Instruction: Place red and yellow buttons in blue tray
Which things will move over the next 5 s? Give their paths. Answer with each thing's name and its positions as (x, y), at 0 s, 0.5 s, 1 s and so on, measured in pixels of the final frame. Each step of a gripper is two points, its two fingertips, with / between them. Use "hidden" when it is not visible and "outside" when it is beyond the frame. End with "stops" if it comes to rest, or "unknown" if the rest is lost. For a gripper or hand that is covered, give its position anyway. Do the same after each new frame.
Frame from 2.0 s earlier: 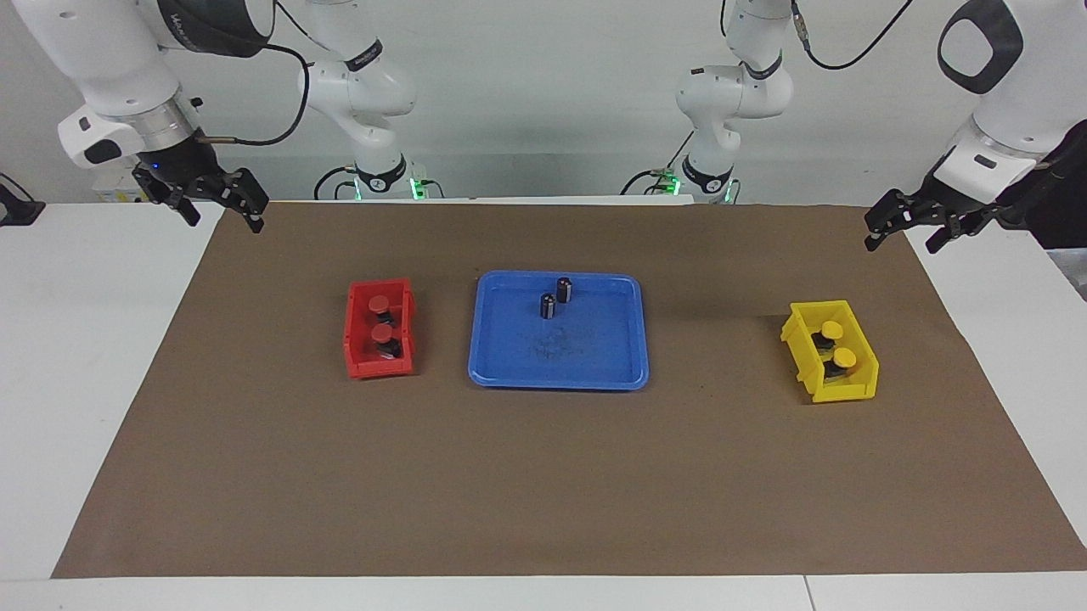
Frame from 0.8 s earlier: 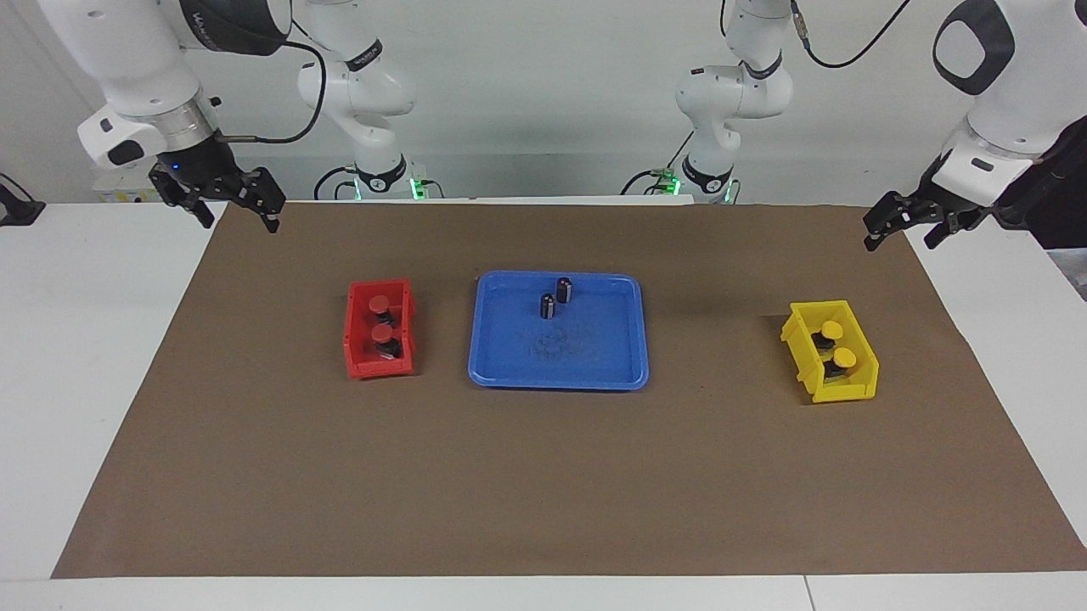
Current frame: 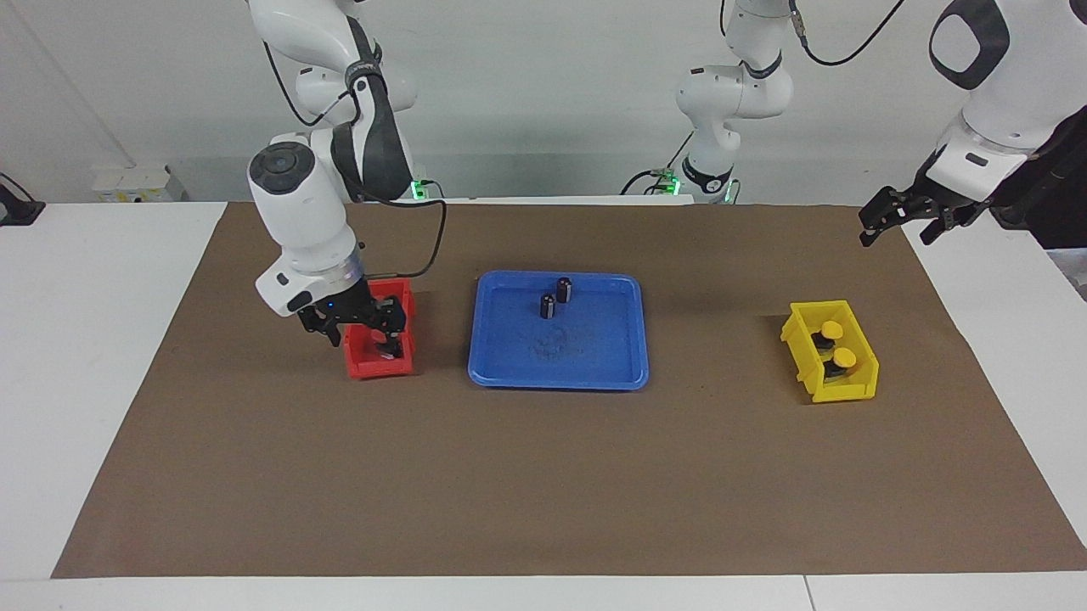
red push button: (386, 341) (386, 341) (386, 341) (386, 341) (386, 341) (380, 334) (418, 330) (535, 334) (550, 346) stops
robot's left gripper: (869, 242)/(925, 239) (877, 240)/(932, 236) (872, 239)/(926, 235) (867, 238)/(920, 235) (867, 239)/(920, 235) (868, 240)/(921, 236) (868, 244)/(920, 240) (872, 261)/(922, 256) (861, 326)/(896, 321) (837, 359)/(872, 355) (832, 363)/(867, 359)
robot's right gripper: (338, 343)/(390, 344) (359, 348)/(396, 347) (361, 343)/(394, 342) (361, 342)/(394, 340) (365, 342)/(394, 340) (368, 336)/(388, 335) (392, 328)/(416, 328) (522, 335)/(544, 337) (539, 347)/(559, 349) (516, 344)/(555, 348) (380, 326)/(422, 325)

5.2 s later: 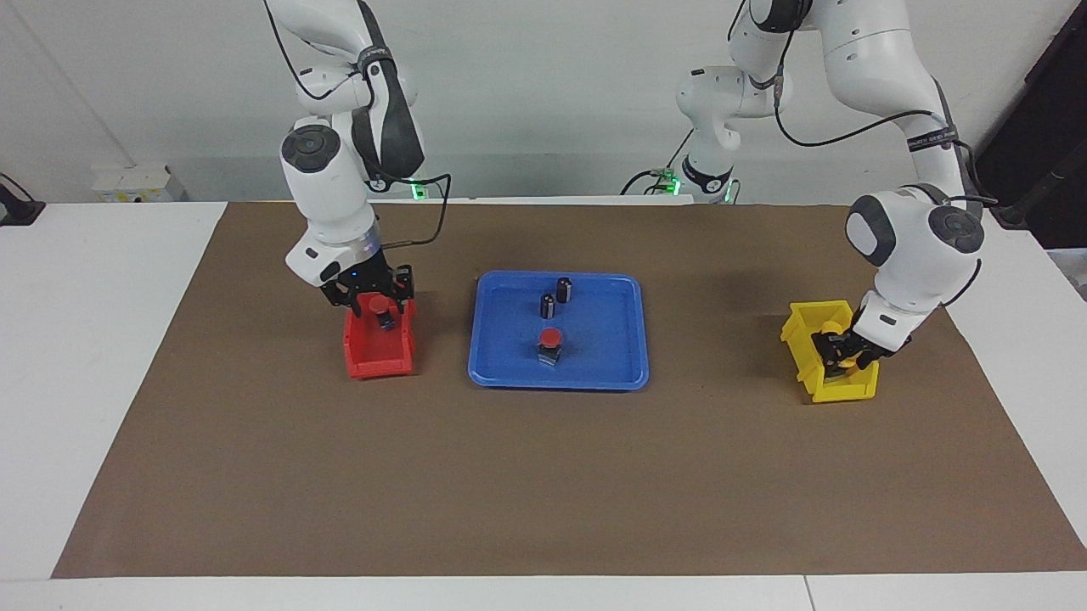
red push button: (382, 312) (382, 312) (382, 312) (382, 312) (384, 313) (408, 316) (481, 329) (504, 350) stops
yellow push button: (839, 363) (828, 352) (776, 340) (624, 340) (595, 338) stops
robot's left gripper: (830, 370)/(862, 366) (865, 352)/(886, 350) (741, 355)/(761, 351) (614, 347)/(633, 345) (584, 349)/(602, 348) (598, 320)/(645, 314) (808, 279)/(860, 277) (849, 306)/(883, 302) (833, 332)/(864, 328) (821, 344)/(850, 339) (821, 342)/(839, 339)
robot's right gripper: (361, 316)/(400, 312) (353, 313)/(388, 308) (360, 316)/(392, 312) (366, 317)/(393, 313) (370, 312)/(388, 309) (396, 318)/(416, 317) (493, 338)/(512, 338) (494, 354)/(513, 353) (462, 343)/(512, 345) (351, 287)/(409, 295) (231, 226)/(293, 229)

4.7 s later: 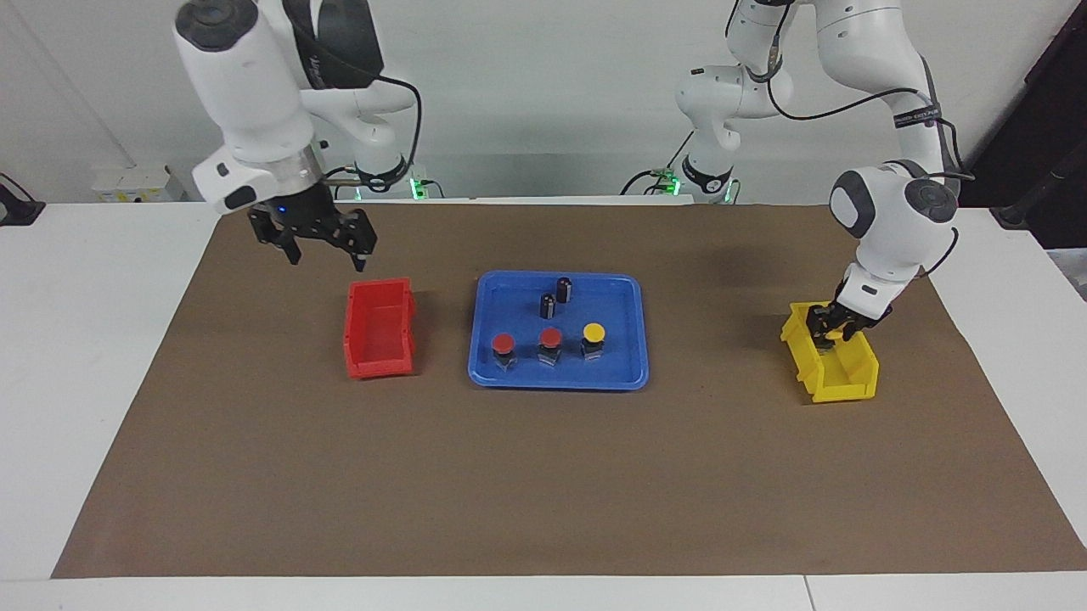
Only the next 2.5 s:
yellow push button: (827, 336) (841, 330) (723, 326) (665, 332) (627, 337) (625, 338)
robot's left gripper: (817, 342)/(845, 339) (837, 333)/(856, 330) (718, 331)/(738, 327) (627, 343)/(646, 341) (619, 339)/(638, 337) (624, 339)/(668, 331)
robot's right gripper: (298, 261)/(358, 267) (215, 227)/(277, 229) stops

